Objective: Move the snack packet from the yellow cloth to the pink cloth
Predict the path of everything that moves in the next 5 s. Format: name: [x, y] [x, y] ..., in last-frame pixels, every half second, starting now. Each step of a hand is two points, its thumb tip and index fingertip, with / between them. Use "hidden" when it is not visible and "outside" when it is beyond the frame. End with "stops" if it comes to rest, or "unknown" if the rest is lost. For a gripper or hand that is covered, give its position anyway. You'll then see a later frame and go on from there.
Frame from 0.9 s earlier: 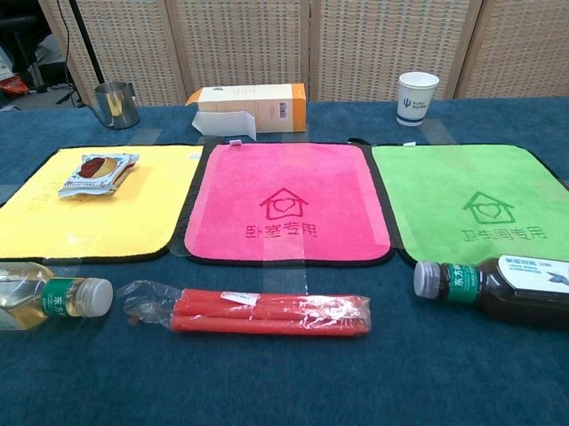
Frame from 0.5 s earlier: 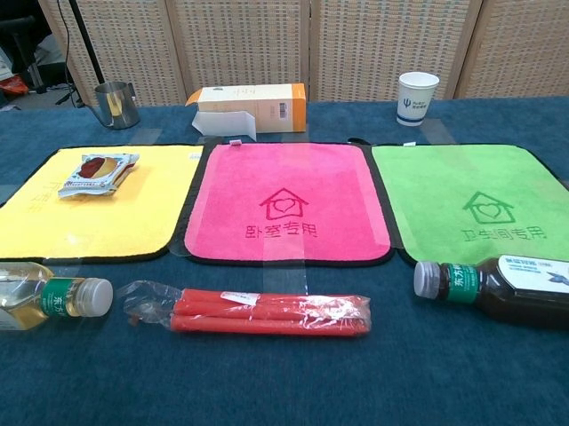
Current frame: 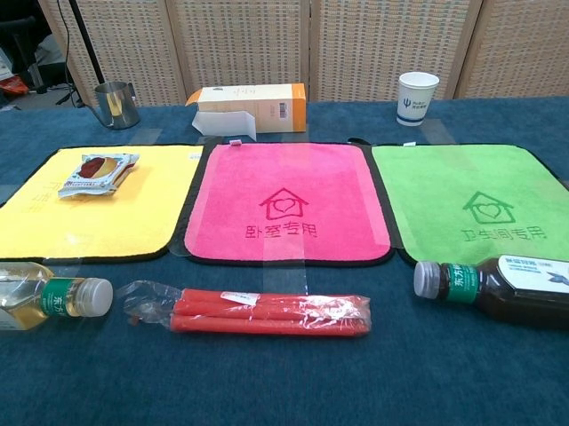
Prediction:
white snack packet: [99, 175] [99, 175] [99, 175] [99, 175] [99, 175] [99, 175] [99, 175] [99, 175] [110, 174] [155, 169] [189, 170]
five-fingered robot hand: outside outside outside outside [7, 115]/[4, 112] [30, 129]/[26, 124] [50, 138]/[45, 135] [76, 141]/[72, 138] [96, 146]/[92, 142] [141, 141]/[137, 135] [179, 151]/[175, 141]

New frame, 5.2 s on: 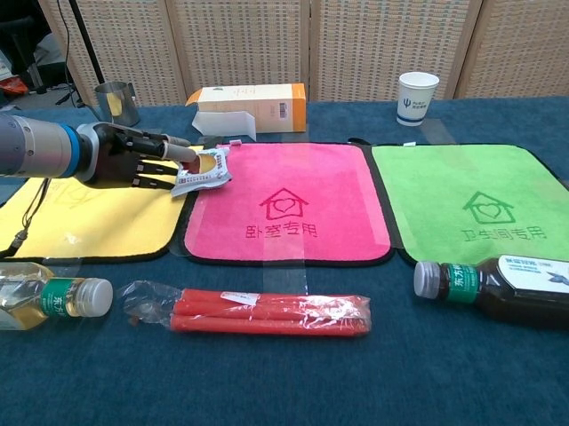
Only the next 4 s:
white snack packet: [202, 170] [237, 168] [266, 169] [275, 168] stops
five-fingered robot hand: [194, 156]/[188, 144] [229, 156]/[222, 137] [259, 158]/[250, 137] [273, 154]/[265, 133] [212, 142]/[215, 103] [57, 129]/[79, 44] outside outside outside

